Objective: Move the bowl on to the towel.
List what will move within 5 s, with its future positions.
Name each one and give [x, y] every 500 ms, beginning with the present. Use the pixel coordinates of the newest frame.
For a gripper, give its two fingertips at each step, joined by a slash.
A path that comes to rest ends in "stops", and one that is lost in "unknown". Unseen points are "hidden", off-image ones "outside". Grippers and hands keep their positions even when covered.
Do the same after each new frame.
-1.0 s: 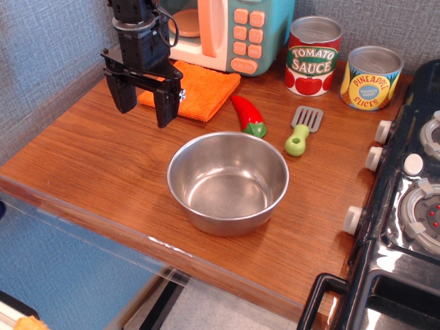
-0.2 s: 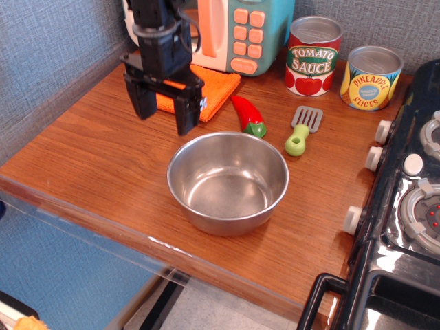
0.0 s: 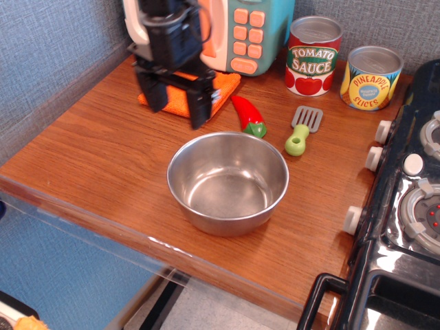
steel bowl: [228, 183] [228, 183] [228, 183] [233, 182] [243, 186] [243, 173] [230, 98] [195, 76] [190, 71] [184, 76] [183, 76]
black robot gripper: [156, 110]/[197, 127] [174, 140]/[213, 162] [170, 163]/[210, 189] [180, 168]/[200, 183] [189, 171]/[199, 181] [188, 158]/[198, 168] [175, 91]/[185, 99] [145, 77]/[156, 83] [143, 74]/[154, 79] [137, 76]/[154, 80] [130, 70]/[168, 72]

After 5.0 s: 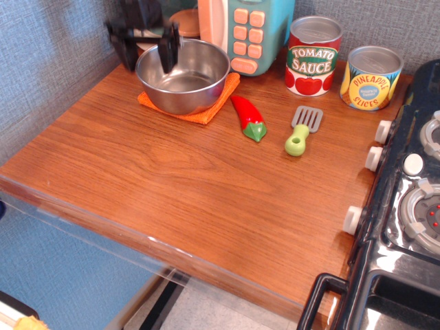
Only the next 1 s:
black robot gripper: [130, 70]/[168, 72] [131, 67]/[171, 74] [126, 104]/[167, 118]

